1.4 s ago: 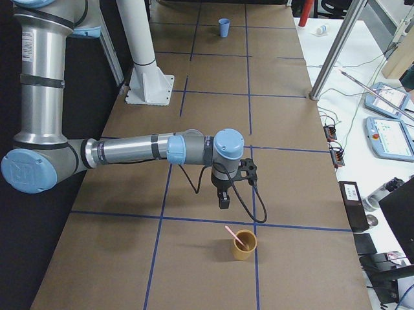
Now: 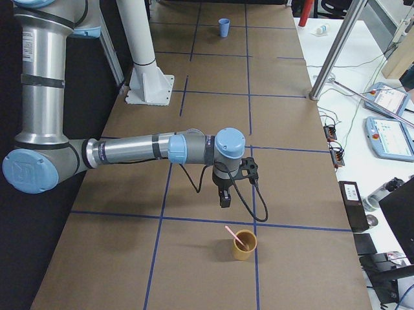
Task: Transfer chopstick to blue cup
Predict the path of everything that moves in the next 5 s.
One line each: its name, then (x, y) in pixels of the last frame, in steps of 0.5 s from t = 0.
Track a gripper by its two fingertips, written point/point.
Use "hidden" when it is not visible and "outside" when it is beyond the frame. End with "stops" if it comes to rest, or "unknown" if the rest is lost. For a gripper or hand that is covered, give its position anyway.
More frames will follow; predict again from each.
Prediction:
blue cup: (224, 28) (224, 28) (224, 28) (224, 28) (225, 33) (230, 47) (229, 64) (225, 80) (223, 86) stops
robot's left gripper: outside outside/(224, 4) (224, 12)/(223, 18) (224, 22)/(223, 27) (227, 27)/(227, 28) (230, 40)/(230, 40) (226, 65)/(226, 65) (224, 79)/(224, 79) (222, 83)/(222, 83) (222, 77)/(223, 82) (225, 46)/(227, 53)

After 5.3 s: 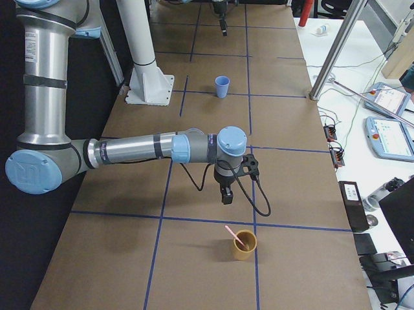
pink chopstick: (237, 238) (237, 238) (237, 238) (237, 238) (239, 237) (243, 235) (246, 227) (243, 187) (241, 147) (239, 109) (232, 96)
tan cup: (244, 245) (244, 245) (244, 245) (244, 245) (245, 244) (247, 240) (250, 238) stops
robot's left gripper: (225, 29)/(225, 36) (226, 19)/(225, 27) stops
robot's right gripper: (220, 180)/(225, 201) (229, 197)/(232, 221) (240, 212)/(240, 237) (235, 215)/(234, 238) (232, 221)/(230, 238) (231, 229)/(231, 231) (237, 227)/(237, 229) (240, 206)/(240, 208) (233, 150)/(233, 152) (230, 100)/(229, 102) (219, 69)/(218, 71)

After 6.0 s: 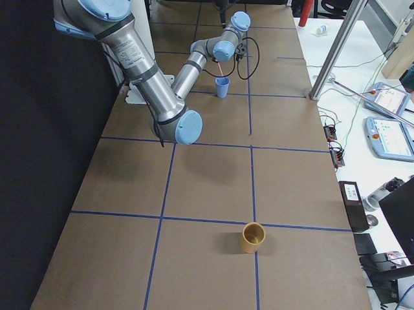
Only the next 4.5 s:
pink chopstick: (220, 70) hidden hidden hidden (213, 77) stops
robot's left gripper: (224, 21)/(224, 29) (224, 21)/(224, 29) (224, 21)/(224, 28) (223, 19)/(222, 27) (226, 11)/(222, 19) outside/(227, 6) outside outside outside outside
robot's right gripper: (214, 60)/(213, 61) (215, 66)/(215, 68) (225, 61)/(220, 73) (247, 78)/(240, 93) (248, 126)/(247, 144) (230, 172)/(232, 194) (218, 186)/(218, 210) (218, 187)/(218, 211) stops

